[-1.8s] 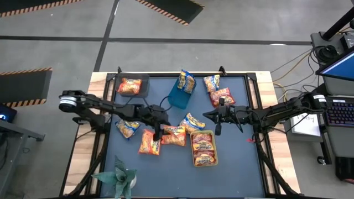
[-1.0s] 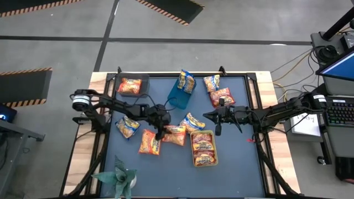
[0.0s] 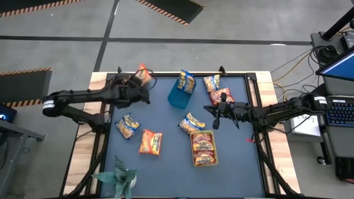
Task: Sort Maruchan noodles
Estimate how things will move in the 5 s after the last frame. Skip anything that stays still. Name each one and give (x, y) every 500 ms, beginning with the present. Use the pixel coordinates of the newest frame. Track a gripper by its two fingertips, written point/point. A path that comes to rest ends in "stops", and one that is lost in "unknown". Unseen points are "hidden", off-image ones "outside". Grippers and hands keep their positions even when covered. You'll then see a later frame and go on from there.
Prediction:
orange noodle packet: (143, 75) (139, 76) (139, 78) (141, 80) (144, 82) stops
robot's left gripper: (135, 80)/(136, 81) (133, 81)/(134, 81) (135, 83)/(136, 83) (136, 84)/(139, 86) (141, 86)/(144, 89) (142, 87)/(145, 90) (143, 88)/(146, 91) (142, 89)/(144, 93) (136, 95)/(136, 96) (138, 95)/(138, 95) (139, 92)/(139, 92)

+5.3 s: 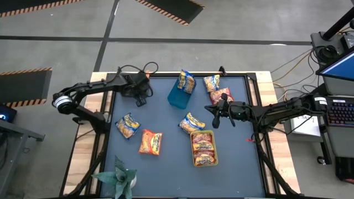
robot's left gripper: (141, 93)/(141, 93) (143, 85)/(143, 85) (145, 86)/(145, 86) (146, 86)/(146, 86) (152, 91)/(152, 91) (169, 108)/(169, 108) (180, 117)/(180, 117) (184, 124)/(184, 124) (184, 125)/(184, 125) (180, 127)/(180, 127) (179, 127)/(179, 127)
robot's right gripper: (204, 107)/(204, 107) (204, 107)/(204, 107) (204, 107)/(204, 107) (204, 107)/(204, 107) (204, 107)/(204, 107) (200, 110)/(200, 110) (204, 113)/(204, 113) (200, 117)/(201, 117) (196, 120)/(199, 117) (193, 121)/(198, 116) (188, 125)/(192, 121)

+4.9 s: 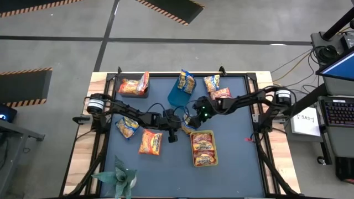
blue noodle packet: (189, 124) (189, 119) (189, 113) (187, 102) (182, 87) (182, 84) (182, 89) (181, 95) stops
robot's left gripper: (179, 127)/(179, 127) (180, 126)/(180, 126) (179, 120)/(179, 120) (173, 112)/(173, 112) (166, 105)/(166, 105) (165, 104)/(165, 104) (165, 103)/(165, 103) (165, 103)/(165, 103) (166, 105)/(166, 105) stops
robot's right gripper: (188, 124)/(192, 120) (189, 122)/(190, 120) (189, 117)/(190, 115) (188, 103)/(190, 101) (182, 89)/(183, 86) (183, 88)/(185, 85) (183, 88)/(186, 84) (186, 84)/(188, 79) (186, 81)/(187, 79) (189, 86)/(189, 86) (197, 97)/(197, 97)

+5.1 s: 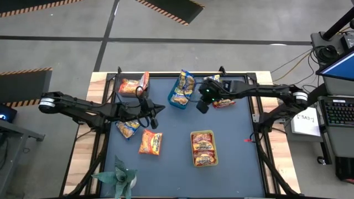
dark red noodle packet: (222, 98) (222, 98) (220, 99) (215, 103) (209, 109) stops
robot's left gripper: (165, 107)/(165, 107) (165, 106)/(165, 106) (165, 106)/(165, 106) (165, 106)/(165, 106) (166, 105)/(166, 105) (178, 107)/(178, 107) (196, 106)/(196, 106) (203, 107)/(203, 107) (201, 109)/(201, 109) stops
robot's right gripper: (200, 98)/(200, 98) (221, 97)/(221, 97) (220, 97)/(220, 97) (206, 105)/(206, 105) (206, 103)/(206, 103) (212, 102)/(212, 102) (216, 101)/(216, 101) (216, 102)/(216, 102) (215, 108)/(219, 106) (215, 110)/(222, 108) (215, 110)/(221, 108)

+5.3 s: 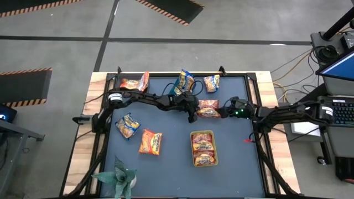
dark red noodle packet: (208, 109) (207, 109) (207, 109) (206, 109) (206, 109) (205, 109) (201, 112) (199, 123) (202, 133) (204, 140) (203, 142)
robot's left gripper: (199, 109)/(199, 109) (199, 109)/(199, 109) (199, 109)/(199, 109) (199, 110)/(199, 110) (200, 110)/(200, 110) (198, 107)/(198, 107) (186, 111)/(186, 111) (184, 114)/(184, 114) stops
robot's right gripper: (215, 109)/(220, 108) (210, 109)/(215, 107) (204, 109)/(209, 107) (205, 109)/(209, 108) (206, 109)/(208, 108) (206, 107)/(208, 106) (203, 109)/(204, 106) (203, 123)/(204, 119) (205, 134)/(208, 133) (203, 140)/(207, 139) (203, 141)/(208, 138)

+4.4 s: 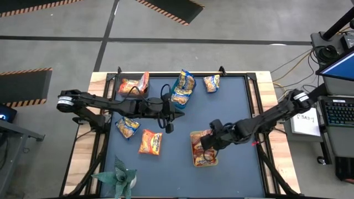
robot's left gripper: (184, 114)/(184, 114) (184, 115)/(184, 115) (185, 116)/(185, 116) (191, 128)/(191, 128) (194, 133)/(194, 133) (196, 135)/(196, 135) (193, 130)/(193, 130) stops
robot's right gripper: (204, 140)/(208, 139) (203, 140)/(208, 138) (211, 137)/(216, 133) (211, 140)/(211, 140) (208, 141)/(208, 140) (207, 140)/(207, 140) (197, 143)/(197, 143) (199, 144)/(199, 144) (196, 146)/(196, 146) (195, 150)/(195, 150) (197, 142)/(197, 142)

